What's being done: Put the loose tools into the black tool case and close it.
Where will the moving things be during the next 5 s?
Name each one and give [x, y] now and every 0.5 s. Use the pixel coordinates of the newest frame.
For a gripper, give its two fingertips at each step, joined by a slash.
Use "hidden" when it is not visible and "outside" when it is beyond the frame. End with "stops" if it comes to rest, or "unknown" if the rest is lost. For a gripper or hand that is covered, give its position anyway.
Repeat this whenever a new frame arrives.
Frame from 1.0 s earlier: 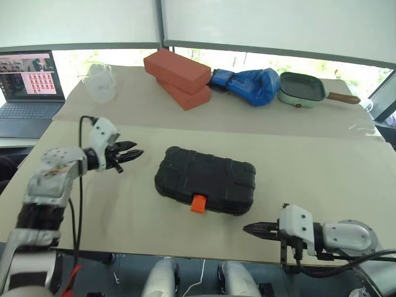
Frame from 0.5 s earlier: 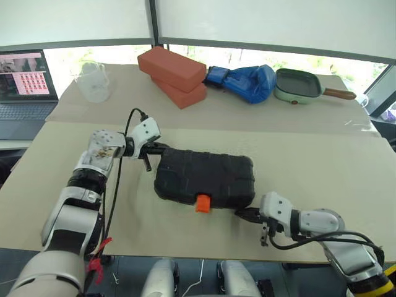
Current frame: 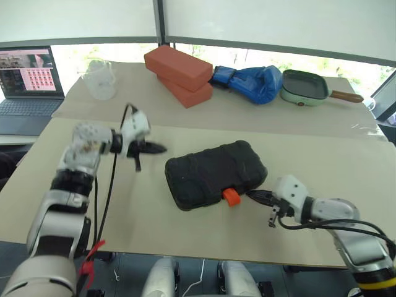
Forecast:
left gripper: [166, 148]/[166, 150] [217, 176]/[215, 178] [214, 174]/[213, 176] [218, 174]/[217, 176] [221, 177]/[220, 179] [224, 180]/[223, 181] stops
right gripper: [246, 192]/[246, 194] [239, 187]/[239, 190] [228, 199]/[228, 200] [225, 204]/[225, 206] [224, 203]/[223, 205] [229, 199]/[223, 203] [234, 196]/[218, 203] [229, 197]/[218, 202] [232, 200]/[221, 205] [230, 195]/[214, 205] [231, 192]/[214, 204]

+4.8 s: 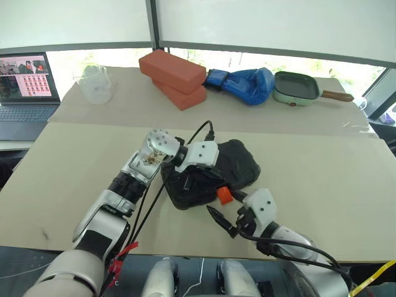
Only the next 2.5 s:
right gripper: [229, 190]/[207, 206] [234, 194]/[226, 202] [226, 197]/[225, 199] [222, 198]/[221, 200] stops

